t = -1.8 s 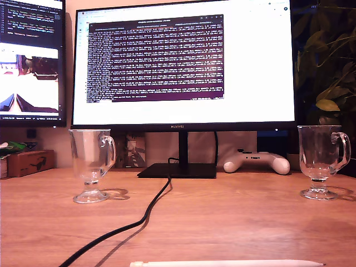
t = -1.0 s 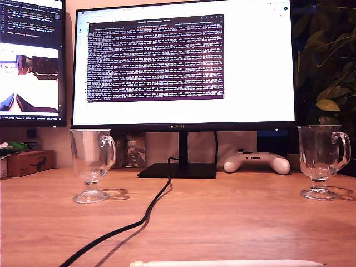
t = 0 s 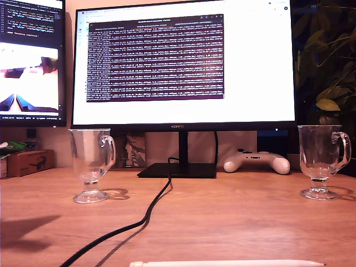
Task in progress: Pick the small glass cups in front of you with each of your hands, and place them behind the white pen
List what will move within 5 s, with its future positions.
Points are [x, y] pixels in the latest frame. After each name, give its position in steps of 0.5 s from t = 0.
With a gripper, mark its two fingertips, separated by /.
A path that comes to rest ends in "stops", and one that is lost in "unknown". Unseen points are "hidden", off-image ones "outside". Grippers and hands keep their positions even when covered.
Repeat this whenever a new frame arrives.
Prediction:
clear glass mug: [322, 160] [322, 160] [322, 160] [323, 160] [322, 160] [318, 159] [316, 159] [314, 158] [313, 158] [311, 157] [310, 156]
left gripper: outside [18, 71]/[24, 66] [20, 72]/[26, 67] [23, 75]/[29, 70] [30, 84]/[36, 80] [62, 111]/[67, 107] [101, 125]/[105, 123] [100, 135]/[108, 129] [100, 144]/[112, 134] [101, 152]/[115, 139] [104, 152]/[116, 143]
right gripper: outside outside outside outside [334, 144]/[345, 141] [330, 144]/[339, 141] [328, 143]/[336, 140] [326, 142]/[334, 139] [325, 142]/[333, 139] [323, 141]/[331, 139] [322, 141]/[330, 138]

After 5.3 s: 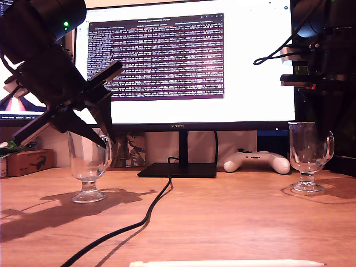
clear glass mug: [90, 164] [93, 163] [105, 153] [107, 152] [148, 152] [164, 145] [172, 128] [177, 126] [176, 159] [181, 161] [182, 167]
clear glass mug: [309, 156] [309, 156] [309, 156] [303, 158] [285, 151] [271, 127] [257, 112] [260, 124] [268, 164] [264, 168] [264, 168]
left gripper: [106, 149]/[115, 144] [107, 149]/[116, 144] [101, 131]/[112, 130] [94, 127]/[104, 126] [133, 122]/[140, 121] [145, 115]/[153, 113] [150, 100]/[159, 95] [154, 97]/[163, 91] [156, 123]/[164, 118] [161, 126]/[167, 121] [160, 132]/[167, 128]
right gripper: [322, 141]/[329, 138] [322, 141]/[329, 138] [322, 141]/[329, 138] [317, 142]/[325, 140] [303, 132]/[312, 130] [292, 103]/[303, 103] [284, 84]/[297, 85] [289, 93]/[302, 94] [297, 134]/[308, 133] [292, 140]/[303, 138] [291, 140]/[302, 138]

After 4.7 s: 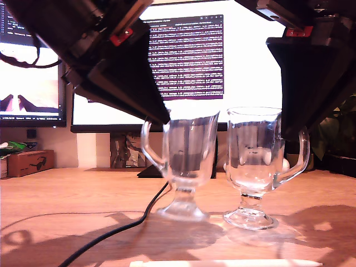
clear glass mug: [184, 157] [181, 174] [186, 171] [191, 167] [191, 169] [190, 173] [187, 177] [182, 181] [178, 184] stops
clear glass mug: [261, 165] [266, 170] [266, 175] [266, 179] [266, 182] [265, 186] stops
left gripper: [164, 124]/[169, 120] [157, 138]/[166, 134] [163, 134]/[172, 129] [170, 129]/[177, 124] [169, 132]/[178, 128] [167, 137]/[176, 133] [163, 142]/[172, 138] [157, 149]/[166, 144] [155, 159]/[161, 153] [153, 146]/[160, 139] [108, 112]/[114, 105]
right gripper: [288, 139]/[299, 136] [293, 141]/[304, 139] [292, 145]/[303, 142] [292, 148]/[303, 145] [287, 147]/[300, 144] [282, 145]/[295, 142] [290, 117]/[305, 119] [302, 81]/[319, 89] [302, 81]/[319, 90] [301, 81]/[319, 90] [308, 76]/[323, 82]

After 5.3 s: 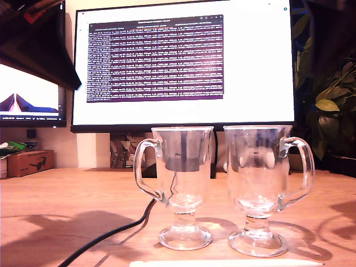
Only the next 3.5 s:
clear glass mug: [265, 187] [265, 187] [265, 187] [264, 188] [264, 188] [263, 189] [262, 191] [260, 192]

